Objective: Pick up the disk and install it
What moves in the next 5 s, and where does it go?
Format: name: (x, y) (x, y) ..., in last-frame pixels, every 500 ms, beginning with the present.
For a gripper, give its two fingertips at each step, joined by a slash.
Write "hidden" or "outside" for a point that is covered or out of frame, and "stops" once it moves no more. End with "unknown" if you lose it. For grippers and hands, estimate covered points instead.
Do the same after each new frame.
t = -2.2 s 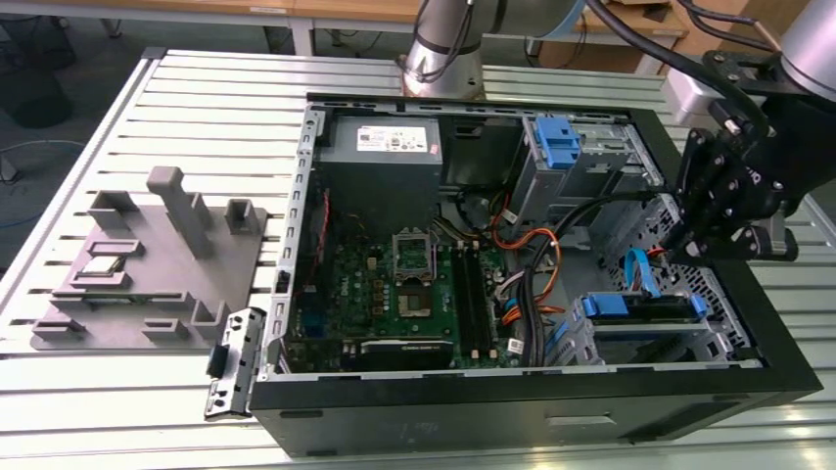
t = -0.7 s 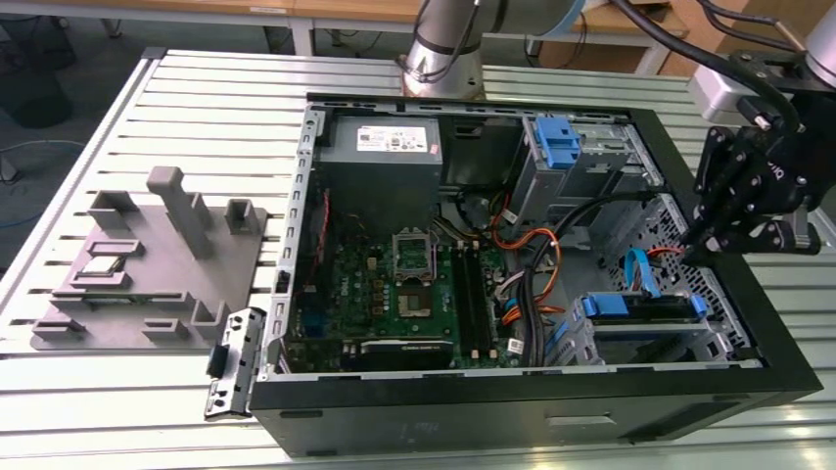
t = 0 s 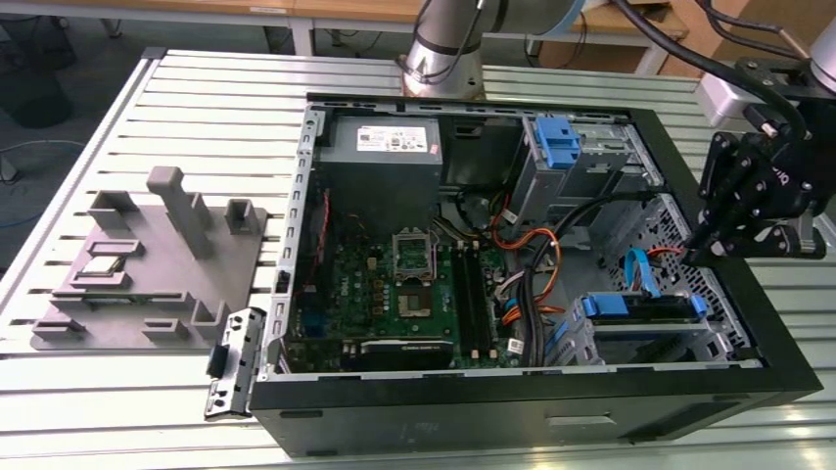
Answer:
black power connector with red and orange wires: (679, 256) (674, 258) (667, 261) (660, 262) (658, 262) (657, 262) (656, 262) (656, 263) (658, 265) (663, 272) (666, 277)
gripper: (709, 243)/(714, 256) (705, 247)/(711, 259) (694, 249)/(700, 262) (685, 250)/(691, 263) (685, 250)/(690, 263) (685, 250)/(690, 263) (686, 253)/(689, 259) (686, 253)/(689, 259) (688, 257)/(691, 263) (693, 266)/(695, 272) (695, 272)/(698, 278)

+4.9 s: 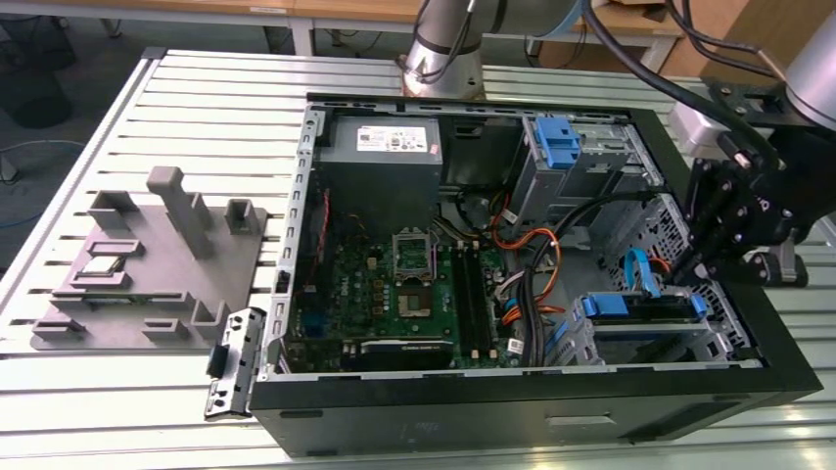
gripper: (695, 271)/(698, 277) (697, 275)/(700, 281) (697, 277)/(701, 283) (697, 280)/(700, 286) (694, 282)/(697, 289) (693, 285)/(696, 291) (691, 286)/(694, 292) stops

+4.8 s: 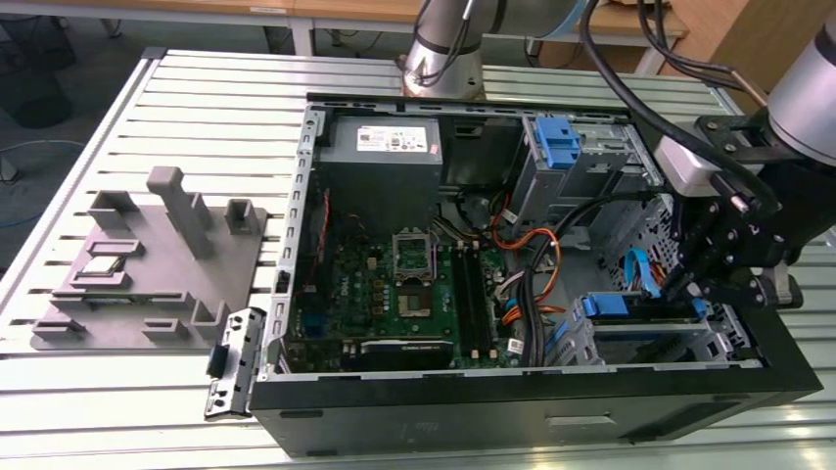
gripper: (686, 288)/(690, 294) (685, 289)/(689, 296) (685, 290)/(688, 296) (683, 291)/(687, 298) (683, 292)/(686, 298) (682, 292)/(686, 299) (680, 289)/(688, 302) (684, 285)/(692, 298) (693, 275)/(701, 289) (698, 270)/(706, 284) (687, 271)/(695, 285)

